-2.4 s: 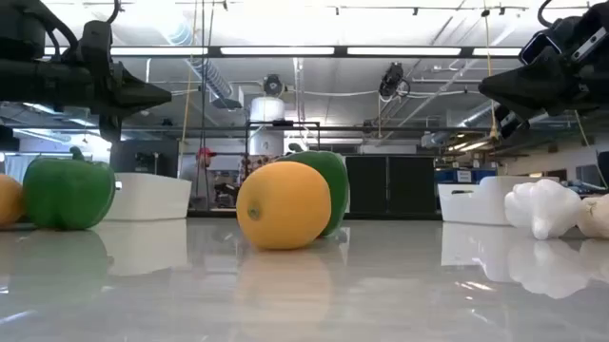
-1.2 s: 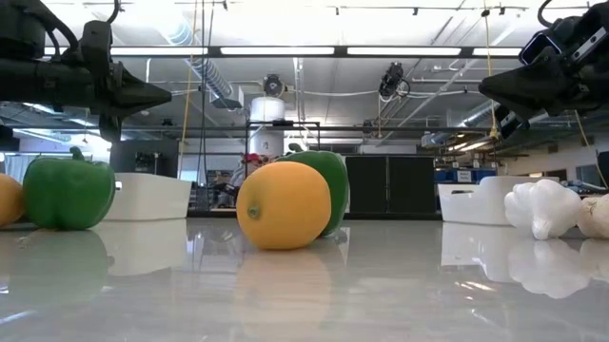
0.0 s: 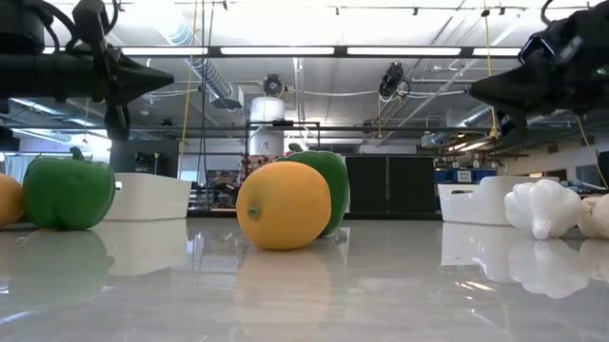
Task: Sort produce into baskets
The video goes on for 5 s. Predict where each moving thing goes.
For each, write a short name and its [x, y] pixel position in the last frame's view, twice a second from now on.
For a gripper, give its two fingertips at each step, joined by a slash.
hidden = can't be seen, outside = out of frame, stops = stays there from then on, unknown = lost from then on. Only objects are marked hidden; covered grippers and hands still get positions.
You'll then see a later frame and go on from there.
green bell pepper: [69, 193] [69, 193] [69, 193] [69, 193] [100, 195] [138, 197] [149, 198] [147, 197] [179, 161] [253, 131] [284, 146]
orange mango: [2, 200] [2, 200] [2, 200] [2, 200] [1, 200] [1, 201] [8, 201] [21, 202] [23, 202] [18, 202] [11, 202]
robot's left gripper: [176, 82]/[176, 81] [190, 47]/[190, 41] [161, 54]/[158, 27] [102, 138]/[76, 101] [74, 182]/[41, 169] [99, 171]/[82, 154] [177, 155]/[158, 144] [166, 201]/[136, 205] [185, 185]/[170, 182] [265, 134]/[279, 128] [288, 161]/[307, 157]
robot's right gripper: [468, 86]/[466, 91] [471, 40]/[469, 46] outside/[431, 10] [380, 15]/[387, 50] [375, 26]/[383, 57] [375, 30]/[383, 58] [375, 29]/[383, 59] [375, 32]/[384, 61] [376, 32]/[383, 60] [378, 43]/[387, 71] [379, 51]/[390, 80]

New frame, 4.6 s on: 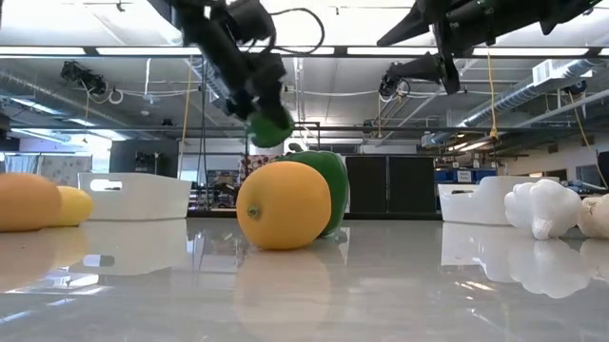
green bell pepper: [269, 125] [284, 146] hidden hidden hidden hidden hidden hidden hidden hidden hidden
green bell pepper: [310, 192] [310, 192] [310, 192] [310, 192] [310, 192] [310, 192] [311, 174] [313, 151] [314, 128] [302, 147] hidden
robot's left gripper: [274, 136]/[290, 130] [290, 167]/[309, 162] [291, 178]/[312, 172] [315, 119]/[317, 100] [303, 130]/[275, 98] [342, 135]/[300, 120] [329, 187]/[288, 188] [327, 184]/[312, 184] [316, 130]/[317, 124] [299, 148]/[311, 146] [292, 175]/[308, 177]
robot's right gripper: [378, 47]/[389, 76] [380, 54]/[392, 82] [381, 62]/[394, 89] [382, 71]/[396, 96] [390, 87]/[405, 111] [398, 85]/[414, 113] [403, 82]/[420, 111] [404, 83]/[421, 111] [413, 81]/[430, 109] [412, 92]/[430, 115] [410, 97]/[428, 119]

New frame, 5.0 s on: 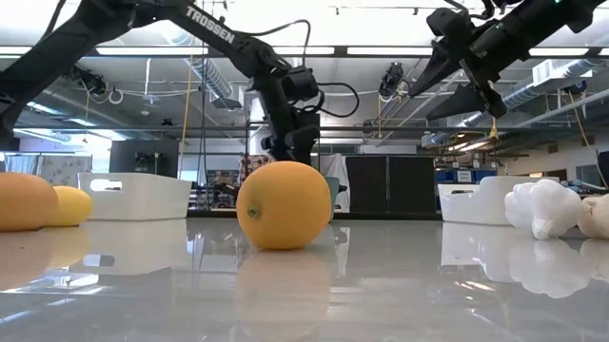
yellow lemon: [59, 206] [59, 206] [59, 206] [59, 206] [59, 206] [59, 206] [61, 206] [71, 202] [118, 169] [168, 128] hidden
robot's left gripper: [292, 175]/[308, 177] [292, 135]/[308, 132] [305, 106]/[317, 96] [287, 108]/[295, 90] [224, 136]/[234, 122] [99, 171]/[117, 174] [54, 189]/[76, 196] [51, 214]/[71, 220] [113, 176]/[129, 174] [156, 142]/[174, 141] [156, 182]/[176, 184]
robot's right gripper: [410, 97]/[428, 119] [409, 103]/[428, 123] [423, 111]/[441, 136] [469, 157]/[496, 178] [491, 173]/[521, 192] [459, 167]/[486, 185] [459, 169]/[484, 186] [457, 170]/[481, 186] [446, 167]/[469, 184] stops

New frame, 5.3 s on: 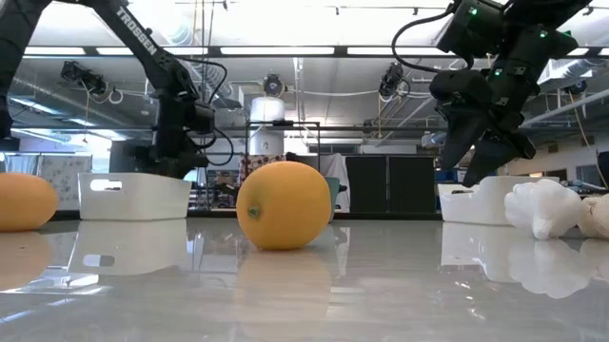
orange mango: [15, 202] [15, 202] [15, 202] [15, 202] [19, 202] [29, 202] [36, 202] [61, 177] [109, 141] [131, 152] [124, 187]
robot's left gripper: [149, 191]/[171, 196] [155, 142]/[174, 145] [135, 101]/[166, 94] [40, 132]/[85, 131] outside/[30, 180] outside/[48, 223] [20, 226]/[77, 219] [51, 207]/[95, 197] [113, 149]/[144, 144] [124, 163]/[149, 166] [126, 181]/[155, 186]
robot's right gripper: [445, 169]/[466, 186] [440, 168]/[462, 184] [438, 166]/[459, 182] [436, 162]/[454, 180] [437, 161]/[454, 180] [437, 162]/[454, 180] [434, 161]/[451, 180] [425, 158]/[441, 177] [417, 158]/[433, 175] stops

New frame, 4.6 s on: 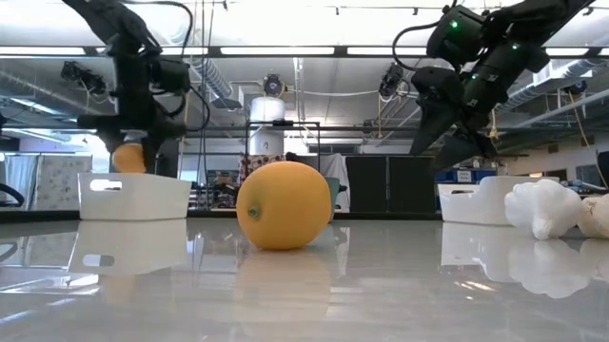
orange mango: [131, 161] [122, 194] [112, 201] stops
robot's left gripper: [124, 168]/[150, 171] [125, 181]/[156, 186] [147, 148]/[173, 151] [156, 127]/[179, 122] [115, 120]/[134, 97] outside outside outside outside outside outside
robot's right gripper: [413, 154]/[430, 174] [413, 154]/[431, 173] [413, 154]/[431, 173] [408, 151]/[427, 170] [409, 150]/[427, 170] [408, 152]/[426, 170] [409, 152]/[426, 170] [417, 169]/[433, 186] [388, 177]/[404, 199] [380, 173]/[397, 196] [379, 172]/[397, 196]

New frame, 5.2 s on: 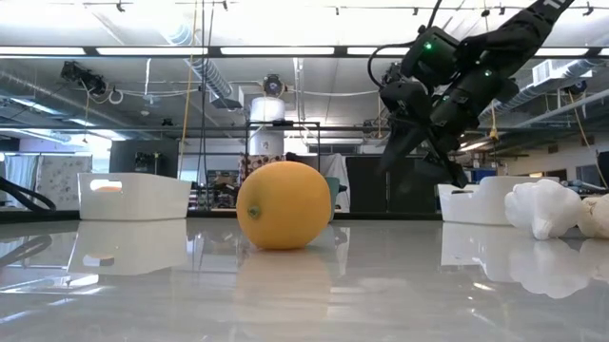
yellow-orange mango: hidden hidden hidden [21, 82] [71, 107] [134, 139] [152, 165] hidden hidden hidden hidden
robot's left gripper: outside outside outside outside [144, 115]/[149, 119] [161, 147]/[175, 151] [141, 173]/[162, 180] [149, 156]/[174, 162] [172, 126]/[197, 122] [222, 107]/[247, 90] [264, 121]/[284, 90]
robot's right gripper: [378, 172]/[397, 196] [379, 170]/[398, 195] [379, 171]/[398, 195] [377, 168]/[396, 193] [375, 168]/[393, 191] [372, 168]/[393, 191] [374, 173]/[396, 195] [374, 173]/[396, 195] [382, 158]/[403, 181] [490, 167]/[517, 180] [472, 139]/[493, 159]

